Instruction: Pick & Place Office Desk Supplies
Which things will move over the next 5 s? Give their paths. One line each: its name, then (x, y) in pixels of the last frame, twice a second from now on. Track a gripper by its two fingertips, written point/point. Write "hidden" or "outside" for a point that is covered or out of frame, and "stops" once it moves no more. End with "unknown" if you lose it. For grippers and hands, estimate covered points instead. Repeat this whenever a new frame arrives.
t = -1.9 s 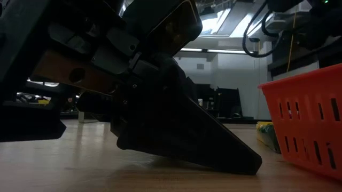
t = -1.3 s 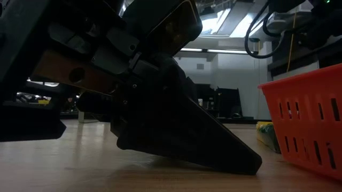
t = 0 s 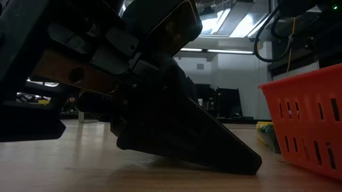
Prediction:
right gripper: outside outside (334, 104)/(341, 107) (333, 115)/(341, 119) (332, 124)/(341, 128) (331, 126)/(341, 129) (331, 126)/(341, 130) (331, 128)/(341, 132) (332, 132)/(341, 136) stops

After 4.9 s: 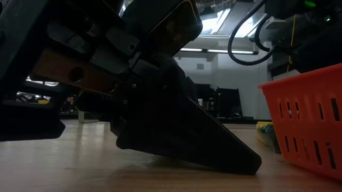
right gripper: (334, 133)/(341, 137) (334, 133)/(341, 137) (334, 132)/(341, 136) (334, 132)/(341, 135) (334, 132)/(341, 135) (334, 132)/(341, 135) (331, 114)/(341, 117) (330, 116)/(341, 119) (329, 123)/(341, 127) (328, 128)/(341, 131) (327, 127)/(341, 131)

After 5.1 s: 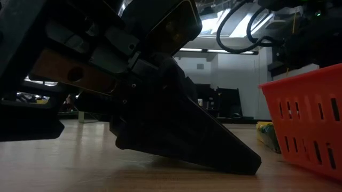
green and yellow box: (275, 138) (275, 138) (275, 138) (275, 138) (277, 137) (276, 121) (290, 86) (316, 68) hidden hidden hidden
right gripper: (327, 127)/(341, 131) (322, 113)/(340, 116) (314, 121)/(337, 124) (294, 132)/(326, 136) (291, 136)/(316, 139) (287, 122)/(307, 125) (299, 87)/(317, 89) (323, 69)/(340, 70) outside outside outside

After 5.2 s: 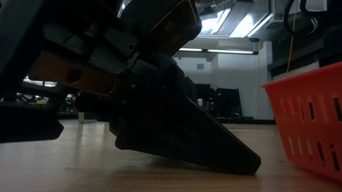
yellow plastic basket: hidden hidden hidden hidden hidden hidden hidden hidden (286, 119) (275, 120) (267, 119)
light blue and yellow package: hidden hidden hidden hidden hidden hidden hidden hidden (274, 96) (259, 93) (246, 92)
left gripper: (258, 167)/(247, 161) (184, 84)/(174, 81) (142, 72)/(131, 69) (99, 59)/(89, 57) (65, 49)/(56, 48) stops
right gripper: outside outside outside outside outside outside outside outside (326, 123)/(334, 125) (315, 115)/(322, 117) (306, 109)/(313, 112)

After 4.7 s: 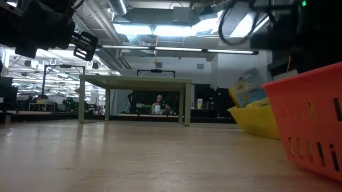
yellow plastic basket: (268, 120) (266, 119) (264, 118) (262, 117) (264, 118) (258, 111) (247, 98) (235, 77) (205, 53) (168, 32) (168, 47)
light blue and yellow package: (249, 92) (244, 92) (239, 92) (237, 92) (244, 94) (239, 87) (224, 74) (210, 56) (186, 32) (159, 13) (162, 33)
left gripper: (68, 47)/(58, 46) (67, 50)/(58, 48) (67, 52)/(57, 50) (66, 55)/(57, 52) (66, 56)/(56, 53) (66, 56)/(56, 53) (66, 56)/(56, 53) (70, 45)/(60, 43) (87, 35)/(79, 34) (91, 34)/(86, 33) (78, 26)/(73, 25)
right gripper: (307, 109)/(314, 112) (305, 109)/(312, 112) (303, 109)/(310, 112) (302, 111)/(309, 113) (304, 117)/(310, 120) (297, 110)/(303, 113) (283, 94)/(289, 97) (265, 71)/(270, 74) (233, 50)/(237, 52) (190, 34)/(193, 36) (185, 49)/(187, 51)

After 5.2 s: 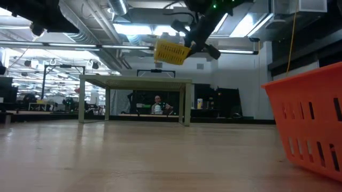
yellow plastic basket: (171, 52) (167, 65) (169, 65) (171, 66) (172, 66) (173, 67) (173, 67) stops
light blue and yellow package: (170, 42) (170, 57) hidden hidden hidden hidden hidden hidden hidden hidden hidden
right gripper: (184, 55)/(186, 57) (179, 68)/(181, 71) (181, 68)/(183, 71) (184, 68)/(186, 71) (186, 69)/(188, 72) (188, 69)/(190, 72) (187, 68)/(189, 72) (182, 66)/(186, 73) (182, 65)/(186, 75) (185, 66)/(190, 76) (185, 66)/(189, 76)

